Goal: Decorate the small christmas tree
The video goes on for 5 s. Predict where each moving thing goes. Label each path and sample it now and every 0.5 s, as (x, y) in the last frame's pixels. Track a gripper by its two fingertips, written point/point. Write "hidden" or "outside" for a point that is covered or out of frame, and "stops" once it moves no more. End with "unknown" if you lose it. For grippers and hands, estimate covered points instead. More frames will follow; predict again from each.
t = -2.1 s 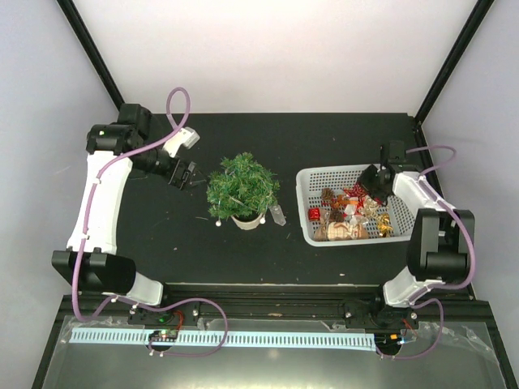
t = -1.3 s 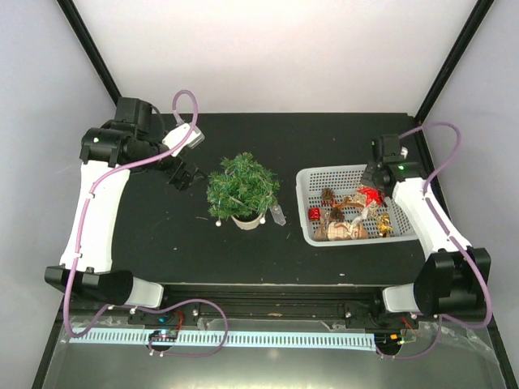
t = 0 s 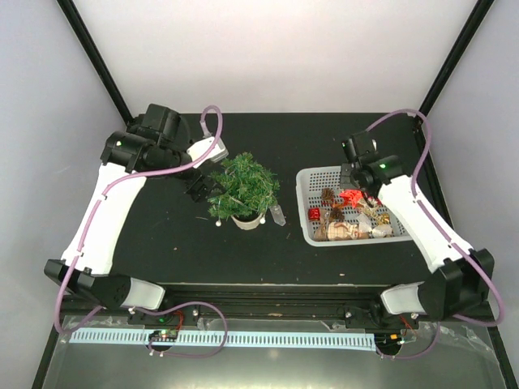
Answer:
red star tree topper: (352, 197) (349, 194) (349, 194) (349, 197) (349, 198) (349, 199) (349, 200) (356, 199) (364, 196) (349, 195) (346, 196)
robot's left gripper: (213, 164)/(226, 192) (287, 162)/(287, 188) (316, 169)/(320, 184) (335, 180)/(335, 192) (336, 186)/(337, 196) (338, 190)/(338, 194) (338, 191)/(338, 193) (337, 193)/(337, 194) (331, 180)/(335, 200) (329, 183)/(324, 216) (338, 183)/(336, 192)
robot's right gripper: (355, 178)/(358, 178) (350, 172)/(353, 173) (354, 172)/(357, 172) (354, 178)/(357, 179) (353, 179)/(356, 180) (353, 180)/(356, 181) (354, 182)/(357, 183) (361, 181)/(365, 182) (370, 178)/(373, 179) (353, 177)/(355, 178) (346, 179)/(349, 180)

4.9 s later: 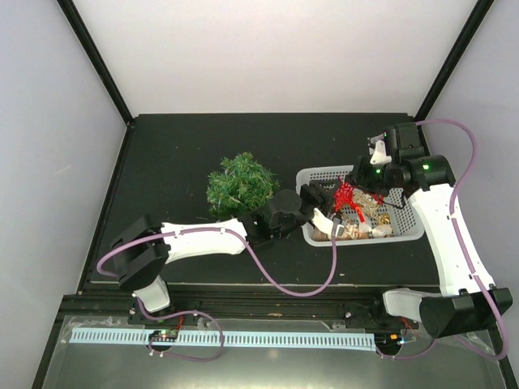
red star tree topper: (345, 196) (348, 196) (349, 185) hidden (293, 175) (243, 141) (229, 139) (233, 142) (237, 146) stops
robot's left gripper: (338, 182)/(335, 194) (339, 190)/(339, 190) (347, 178)/(347, 178) (330, 168)/(330, 168) (283, 181)/(283, 181) (233, 144)/(233, 144) (222, 146)/(222, 147) (227, 149)/(227, 149) (230, 152)/(230, 152) (229, 155)/(229, 155) (228, 150)/(228, 150)
robot's right gripper: (347, 179)/(349, 180) (346, 180)/(349, 182) (351, 173)/(364, 180) (368, 163)/(381, 173) (352, 169)/(364, 177) (332, 166)/(343, 172) (330, 169)/(340, 175) (329, 170)/(339, 176) (328, 173)/(339, 179) stops

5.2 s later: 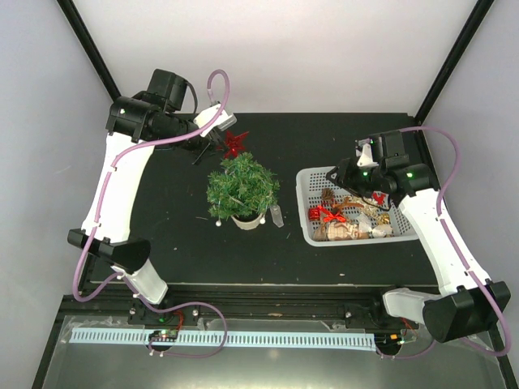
robot's left gripper: (227, 150)/(227, 150) (228, 150)/(228, 150) (229, 154)/(230, 154) (233, 160)/(233, 160) (236, 160)/(236, 160) (231, 158)/(232, 159) (224, 147)/(233, 166) (198, 151)/(213, 175) (176, 169)/(195, 184) (181, 173)/(199, 186) (180, 176)/(198, 191)
robot's right gripper: (327, 176)/(337, 182) (327, 176)/(337, 181) (327, 176)/(337, 182) (326, 177)/(337, 183) (327, 179)/(337, 184) (327, 179)/(337, 185) (327, 179)/(337, 185) (327, 177)/(339, 184) (336, 194)/(349, 200) (329, 189)/(347, 197) (328, 185)/(346, 191)

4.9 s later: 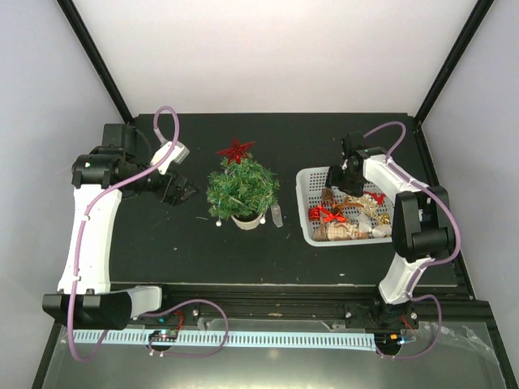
brown pine cone: (328, 195) (328, 195) (328, 195) (328, 195) (327, 195) (326, 196) (328, 198) (331, 197) (335, 184) (333, 170) (337, 170)
robot's left gripper: (180, 176)/(198, 191) (180, 177)/(198, 191) (181, 178)/(199, 192) (183, 179)/(200, 193) (183, 180)/(200, 195) (184, 182)/(201, 196) (184, 182)/(201, 196) (184, 182)/(201, 196) (183, 177)/(200, 192) (181, 168)/(199, 186) (189, 168)/(202, 190)
robot's right gripper: (328, 186)/(346, 192) (325, 185)/(342, 190) (322, 191)/(336, 195) (324, 191)/(334, 194) (319, 189)/(334, 194) (321, 190)/(332, 193) (322, 193)/(333, 196) (327, 193)/(337, 196) (331, 177)/(342, 180) (332, 161)/(343, 164) (333, 149)/(344, 153)

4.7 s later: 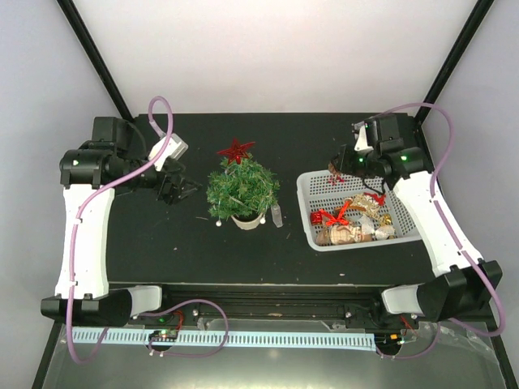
brown pine cone: (334, 168) (339, 171) (335, 173) (299, 168) (276, 171) (266, 171) (261, 169) (258, 168) (255, 168) (250, 173) (249, 178)
robot's left gripper: (184, 169)/(200, 188) (192, 169)/(205, 192) (196, 173)/(207, 197) (201, 180)/(211, 203) (202, 188)/(211, 211) (201, 192)/(211, 215) (199, 193)/(210, 216) (198, 195)/(209, 218) stops
robot's right gripper: (332, 161)/(343, 163) (343, 155)/(355, 158) (337, 166)/(348, 170) (297, 152)/(306, 152) (274, 167)/(282, 166) (263, 161)/(270, 161) (259, 160)/(265, 161) (255, 159)/(262, 160) (253, 158)/(260, 159) (245, 166)/(251, 166) (243, 170)/(253, 170)

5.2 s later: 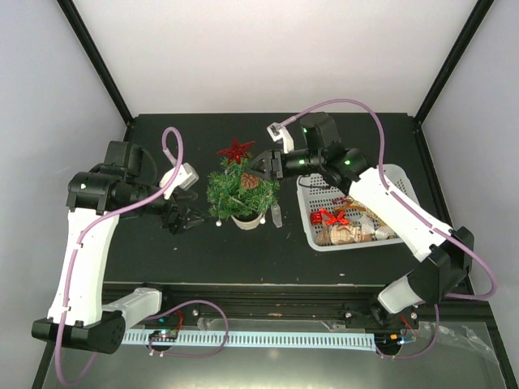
red star tree topper: (236, 152) (236, 152) (240, 154) (248, 154) (245, 154) (242, 153) stops
robot's left gripper: (197, 197)/(209, 219) (198, 198)/(209, 219) (198, 198)/(209, 220) (199, 198)/(210, 219) (199, 199)/(210, 219) (200, 199)/(211, 219) (200, 200)/(211, 220) (200, 198)/(211, 218) (198, 197)/(211, 217) (197, 194)/(211, 212) (200, 191)/(213, 207)
robot's right gripper: (245, 170)/(255, 170) (239, 171)/(249, 171) (238, 179)/(248, 177) (249, 189)/(258, 186) (244, 178)/(254, 175) (243, 177)/(254, 173) (234, 181)/(245, 178) (245, 191)/(253, 187) (268, 189)/(280, 185) (339, 191)/(352, 196) (366, 196)/(381, 208)

